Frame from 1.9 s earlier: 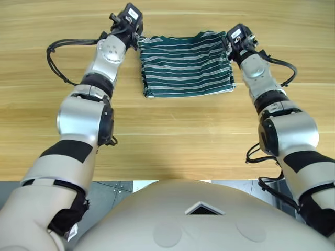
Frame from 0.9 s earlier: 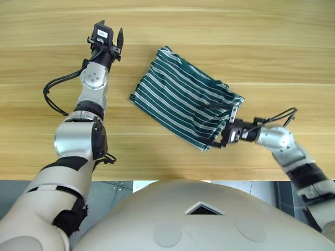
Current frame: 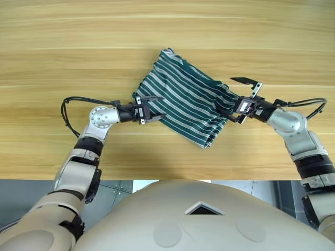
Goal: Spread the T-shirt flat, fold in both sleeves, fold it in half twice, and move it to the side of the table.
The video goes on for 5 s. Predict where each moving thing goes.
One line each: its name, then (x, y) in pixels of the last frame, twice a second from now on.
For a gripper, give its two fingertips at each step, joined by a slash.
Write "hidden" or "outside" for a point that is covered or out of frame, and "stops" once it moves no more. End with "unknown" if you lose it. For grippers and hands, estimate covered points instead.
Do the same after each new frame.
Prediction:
green striped T-shirt: (185, 99) (183, 85) (170, 80) (162, 81) (162, 81) (173, 101) (178, 110) stops
left gripper: (163, 98)/(166, 115) (155, 76)/(159, 91) (134, 55)/(143, 75) (137, 53)/(146, 74) (153, 72)/(160, 91) (155, 83)/(161, 101) (150, 104)/(153, 121) (141, 132)/(139, 147) (146, 147)/(143, 162) (153, 145)/(149, 159) (155, 141)/(152, 154)
right gripper: (216, 107)/(230, 78) (222, 106)/(237, 77) (208, 131)/(215, 102) (190, 133)/(196, 102) (179, 114)/(188, 85) (190, 138)/(197, 106) (210, 143)/(217, 111) (233, 134)/(241, 103) (219, 163)/(216, 135) (206, 162)/(203, 134) (205, 159)/(203, 133)

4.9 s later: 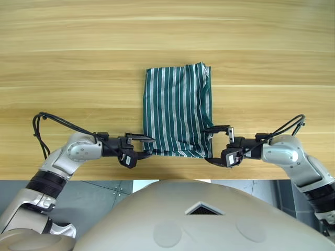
green striped T-shirt: (178, 111) (178, 111) (180, 116) (181, 121) (182, 117) (183, 113) (184, 109) (184, 99) (184, 90) (184, 85) (184, 85)
left gripper: (155, 140)/(152, 154) (154, 146)/(153, 154) (153, 153)/(152, 158) (152, 159)/(152, 162) (153, 143)/(152, 146) (154, 127)/(153, 131) (154, 110)/(153, 115) (153, 95)/(154, 98) (152, 79)/(155, 82) (141, 55)/(146, 58) (115, 19)/(123, 24)
right gripper: (205, 159)/(203, 131) (205, 157)/(202, 140) (209, 158)/(207, 148) (213, 159)/(213, 156) (215, 142)/(214, 139) (217, 125)/(216, 121) (219, 107)/(219, 102) (221, 83)/(225, 78) (223, 60)/(232, 55) (211, 52)/(222, 43) (178, 69)/(188, 48)

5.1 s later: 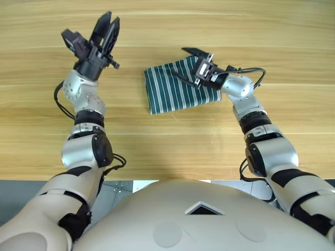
green striped T-shirt: (184, 85) (184, 83) (184, 79) (203, 76) (295, 80) (297, 80) (299, 80) (296, 81) (296, 81) (297, 80) (303, 82)
left gripper: (110, 11)/(118, 17) (128, 32)/(131, 34) (135, 38)/(138, 39) (139, 43)/(141, 45) (132, 51)/(134, 52) (124, 54)/(126, 55) (118, 55)/(120, 56) (106, 61)/(108, 62) (101, 54)/(103, 55) (98, 44)/(100, 44) (96, 37)/(99, 37)
right gripper: (172, 73)/(182, 49) (170, 78)/(174, 67) (173, 78)/(175, 71) (196, 76)/(196, 74) (299, 68)/(302, 68) (322, 39)/(324, 39) (257, 39)/(259, 38) (220, 53)/(222, 53) (224, 50)/(226, 50) (231, 44)/(233, 44) (235, 40)/(237, 39)

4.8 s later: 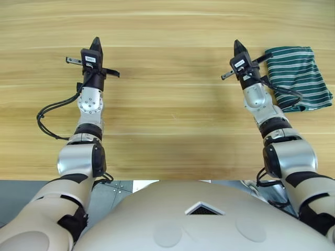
green striped T-shirt: (297, 79) (310, 87) (318, 92) hidden (292, 52) (207, 28) (205, 29) (195, 43) (186, 70) (178, 92) (178, 92)
left gripper: (96, 37)/(98, 37) (97, 36)/(99, 37) (97, 36)/(99, 37) (96, 37)/(98, 37) (96, 36)/(98, 37) (94, 36)/(96, 37) (92, 37)/(93, 37) (92, 38)/(93, 38) (92, 38)/(94, 38) (98, 37)/(100, 38) (128, 43)/(130, 44)
right gripper: (236, 40)/(238, 40) (235, 39)/(237, 38) (235, 38)/(237, 38) (238, 38)/(241, 38) (253, 39)/(255, 39) (267, 40)/(269, 40) (273, 40)/(275, 40) (272, 40)/(274, 40) (271, 41)/(273, 40) (260, 41)/(262, 40) (213, 48)/(215, 47)

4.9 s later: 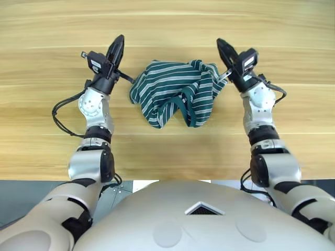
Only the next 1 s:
left gripper: (121, 35)/(124, 36) (152, 75)/(153, 77) (158, 81)/(160, 83)
right gripper: (217, 40)/(219, 38) (194, 83)/(195, 81) (186, 98)/(187, 95)

